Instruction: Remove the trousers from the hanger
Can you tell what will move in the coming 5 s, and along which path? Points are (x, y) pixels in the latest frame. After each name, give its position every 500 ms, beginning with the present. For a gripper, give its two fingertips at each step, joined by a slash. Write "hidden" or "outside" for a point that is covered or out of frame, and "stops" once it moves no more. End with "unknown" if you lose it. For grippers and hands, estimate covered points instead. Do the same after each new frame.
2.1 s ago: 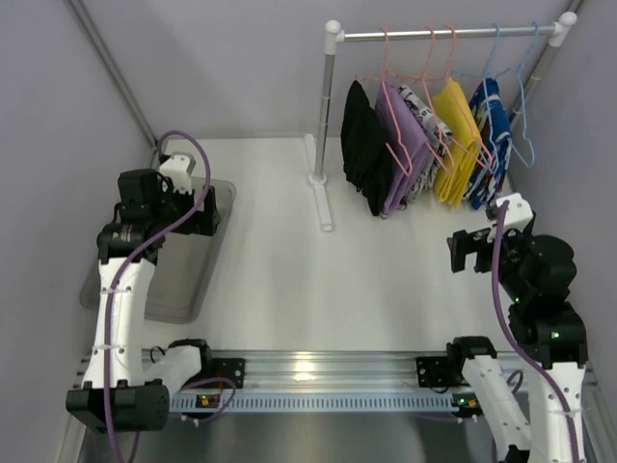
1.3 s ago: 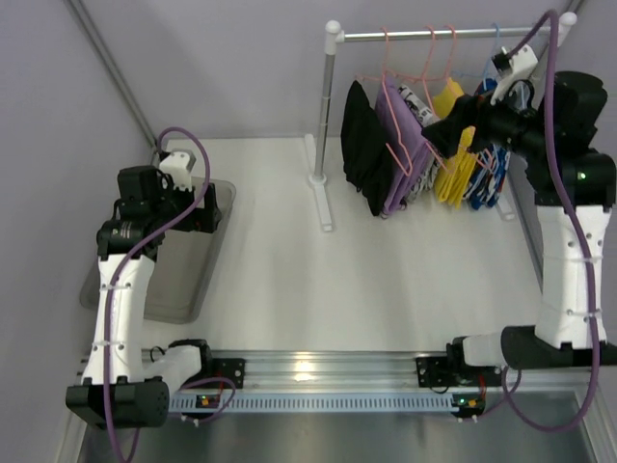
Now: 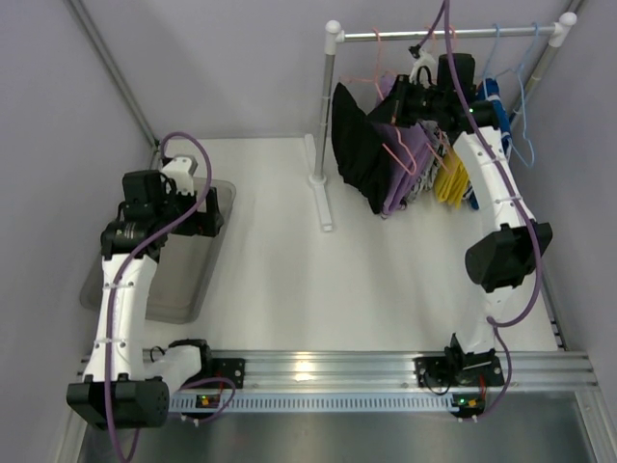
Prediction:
black trousers: (362, 147) (360, 130) (386, 139) (385, 171) (372, 183) (360, 186) (357, 183) (354, 177) (347, 180) (341, 186) (318, 174)
pink hanger: (379, 108) (388, 94) (413, 109) (415, 139) (399, 148) (383, 153) (380, 154) (380, 151) (375, 153) (368, 157) (352, 155)
robot's left gripper: (189, 216)/(223, 220) (189, 206)/(224, 212) (195, 184)/(229, 196) (250, 179)/(280, 205) (317, 193)/(345, 225) (345, 186)/(372, 218) (347, 164)/(375, 190) (349, 163)/(369, 181) (359, 165)/(364, 170) (345, 165)/(345, 165) (289, 121)/(289, 121)
robot's right gripper: (366, 119)/(366, 119) (376, 91)/(376, 91) (395, 115)/(395, 115) (395, 144)/(395, 144) (378, 150)/(378, 150) (358, 159)/(358, 159) (355, 160)/(355, 160) (355, 158)/(355, 158) (356, 159)/(356, 159) (358, 161)/(358, 161) (352, 165)/(352, 165)

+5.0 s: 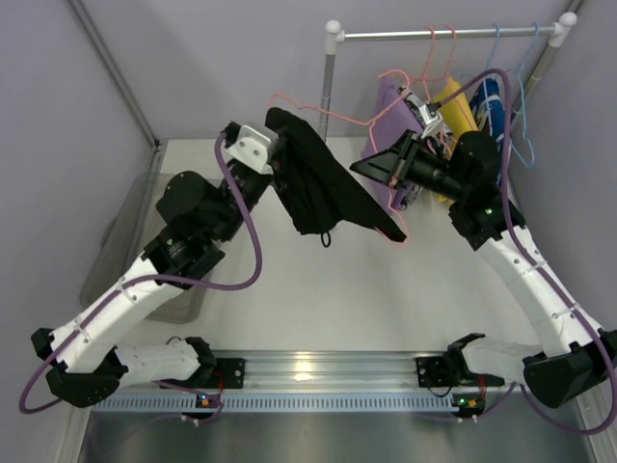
black trousers: (325, 178) (229, 139) (126, 200) (142, 238) (168, 238) stops
pink hanger: (352, 154) (358, 164) (367, 172) (371, 173) (380, 174) (386, 154) (377, 120) (359, 97) (350, 104) (344, 105) (343, 106)
robot's left gripper: (294, 125)/(294, 125) (182, 61)/(182, 61) (100, 157)/(100, 157) (116, 214)/(116, 214) (150, 209)/(151, 209) (136, 184)/(176, 181) (140, 175)/(184, 177) (147, 179)/(190, 182) stops
robot's right gripper: (352, 165)/(352, 165) (351, 175)/(351, 175) (356, 184)/(356, 184) (364, 186)/(364, 186) (370, 185)/(370, 185) (381, 173)/(381, 173) (364, 125)/(364, 125) (347, 104)/(347, 104) (336, 112)/(345, 112) (360, 120)/(376, 118) (435, 106)/(453, 105)

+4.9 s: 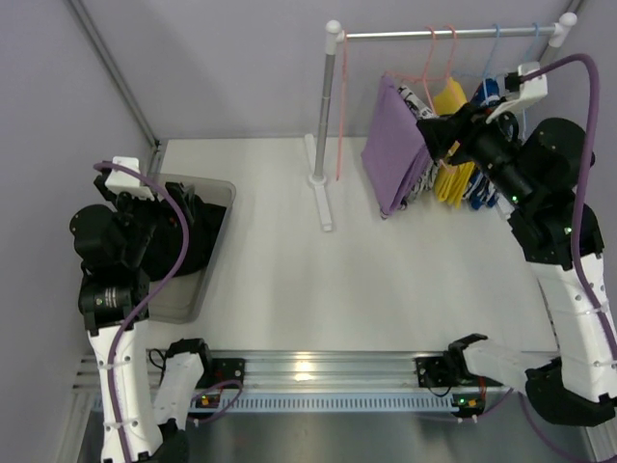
purple trousers: (396, 148) (396, 148) (396, 148) (396, 148) (382, 151) (387, 151) (384, 150) (397, 137) (396, 156) (414, 159) (425, 164)
pink hanger: (424, 104) (424, 104) (424, 104) (424, 104) (407, 104) (412, 106) (403, 104) (421, 90) (431, 116) (448, 126) (464, 130)
robot's left gripper: (149, 182)/(192, 185) (149, 182)/(192, 186) (149, 182)/(192, 185) (150, 182)/(192, 185) (151, 180)/(193, 183) (152, 180)/(194, 182) (153, 179)/(195, 182) (149, 168)/(192, 174) (167, 143)/(207, 155) (281, 163)/(310, 197) (351, 227)/(373, 260)
robot's right gripper: (419, 119)/(438, 116) (418, 118)/(432, 119) (422, 111)/(438, 111) (416, 116)/(430, 116) (401, 113)/(404, 114) (390, 115)/(393, 117) (388, 111)/(388, 112) (405, 92)/(405, 92) (412, 120)/(412, 120) (425, 129)/(425, 129) (438, 130)/(438, 130)

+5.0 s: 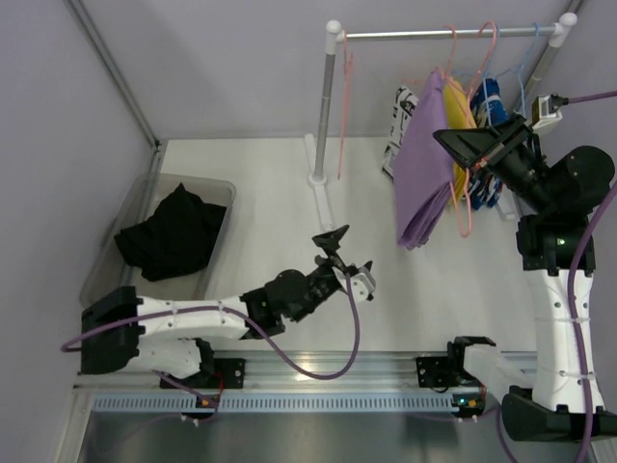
purple trousers: (424, 163) (429, 176) (429, 176) (435, 169) (438, 172) (435, 174) (431, 180) (424, 185) (417, 186) (410, 187) (392, 202)
pink hanger: (464, 129) (467, 131) (469, 125) (475, 118) (475, 120) (473, 122) (466, 130) (457, 137) (450, 140) (443, 143) (428, 157)
robot's left gripper: (349, 227)/(371, 260) (376, 223)/(406, 251) (377, 226)/(409, 252) (369, 226)/(401, 250) (385, 223)/(417, 247) (389, 220)/(421, 244) (399, 194)/(435, 216) (404, 182)/(434, 200) (410, 175)/(432, 189) (416, 170)/(426, 176) (405, 177)/(405, 177)
robot's right gripper: (437, 130)/(437, 130) (439, 130)/(439, 130) (441, 124)/(441, 124) (448, 115)/(448, 115) (447, 116)/(447, 116) (447, 116)/(447, 116) (437, 126)/(437, 126) (430, 135)/(430, 135) (425, 138)/(425, 138) (420, 141)/(420, 141) (411, 159)/(411, 159)

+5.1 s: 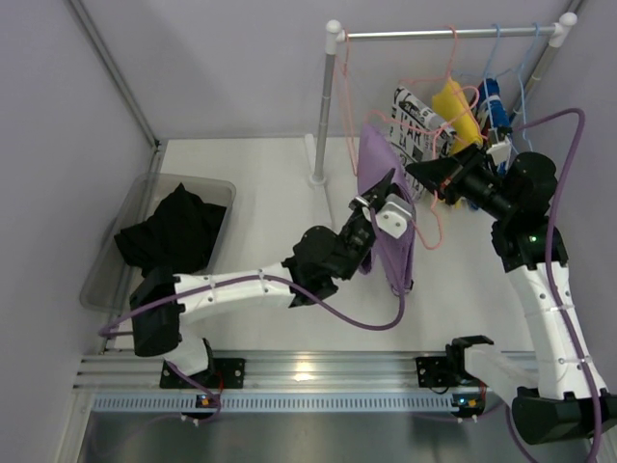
purple trousers: (386, 207) (390, 179) (359, 145) (276, 121) (177, 181) (66, 303) (111, 293) (143, 264) (158, 253) (175, 256) (175, 257)
pink hanger: (424, 161) (425, 154) (431, 176) (431, 179) (427, 178) (421, 175) (421, 174) (420, 172) (420, 171) (423, 171) (426, 171)
robot's left gripper: (396, 170)/(396, 170) (392, 118)/(393, 118) (360, 38)/(361, 38) (250, 12)/(250, 12) (57, 89)/(57, 88) (5, 245)/(6, 245) (50, 210)/(50, 210) (130, 173)/(130, 173) (169, 178)/(169, 178) (174, 208)/(209, 206) (184, 194)/(221, 198)
robot's right gripper: (408, 165)/(408, 165) (414, 171)/(414, 172) (418, 191)/(418, 191) (421, 190)/(421, 190) (418, 188)/(418, 188) (411, 183)/(411, 183) (411, 184)/(411, 184) (411, 180)/(411, 180) (412, 181)/(412, 181) (414, 180)/(414, 180) (417, 181)/(418, 181)

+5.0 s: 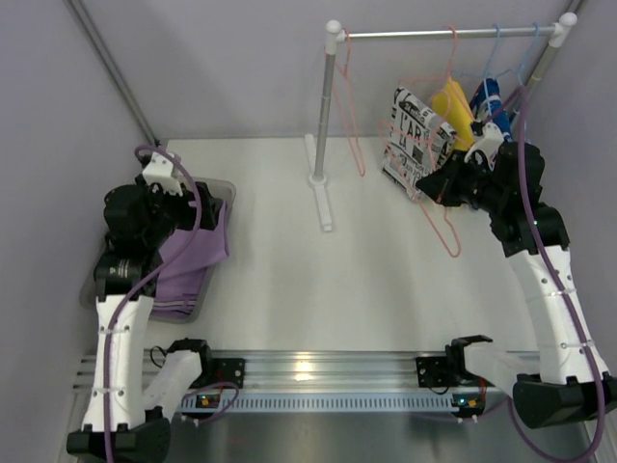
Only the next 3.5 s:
pink hanger: (426, 171) (418, 130) (399, 96) (384, 104) stops
robot's left gripper: (185, 195)/(221, 199) (190, 204)/(225, 209) (183, 200)/(220, 202) (181, 201)/(218, 203) (183, 201)/(219, 203) (191, 213)/(225, 220) (180, 212)/(217, 217) (170, 213)/(208, 216)
robot's right gripper: (417, 182)/(418, 182) (415, 134)/(415, 134) (386, 100)/(386, 100) (381, 106)/(383, 106) (383, 131)/(416, 128) (429, 207)/(465, 202) (442, 225)/(480, 223) (439, 228)/(477, 226)

